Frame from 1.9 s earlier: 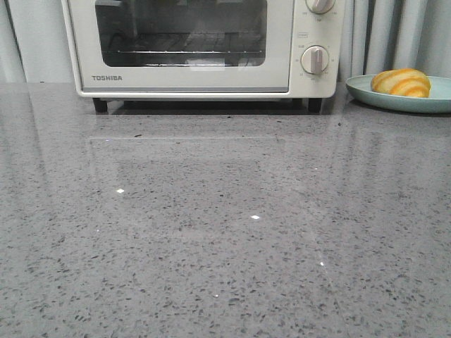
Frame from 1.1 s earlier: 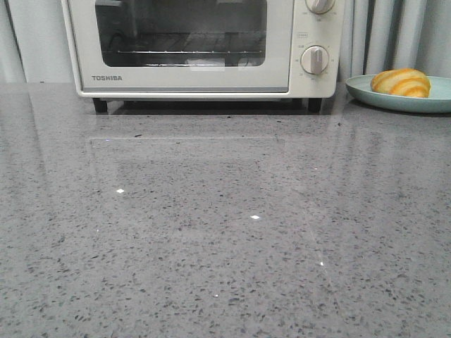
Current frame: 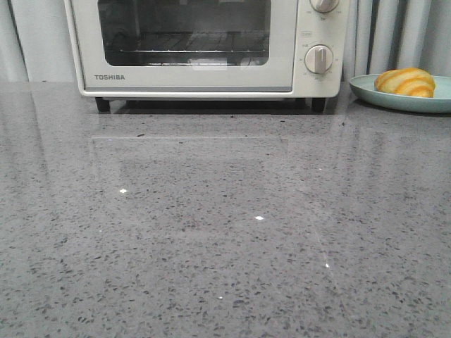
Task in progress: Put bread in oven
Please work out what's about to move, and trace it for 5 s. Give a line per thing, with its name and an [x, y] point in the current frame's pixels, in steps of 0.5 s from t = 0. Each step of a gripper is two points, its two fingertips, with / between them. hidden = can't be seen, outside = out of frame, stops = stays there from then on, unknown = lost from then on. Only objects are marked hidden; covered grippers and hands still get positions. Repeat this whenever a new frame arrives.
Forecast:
oven door with glass window: [182, 41] [182, 41] [182, 41] [180, 41] [178, 49] [173, 87] [170, 107] [169, 112] stops
left gripper: outside outside outside outside outside [142, 129]/[148, 82] [138, 134]/[145, 89] [128, 113]/[134, 72] [114, 45]/[116, 12] outside outside
right gripper: outside outside outside outside outside outside outside outside [418, 13]/[433, 14] [409, 55]/[433, 59] [404, 85]/[426, 90]

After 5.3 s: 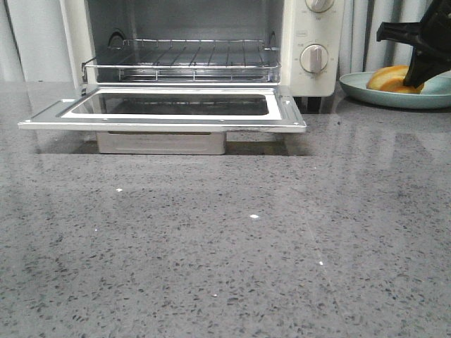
golden croissant: [395, 81] [399, 0] hidden hidden hidden [179, 38] stops

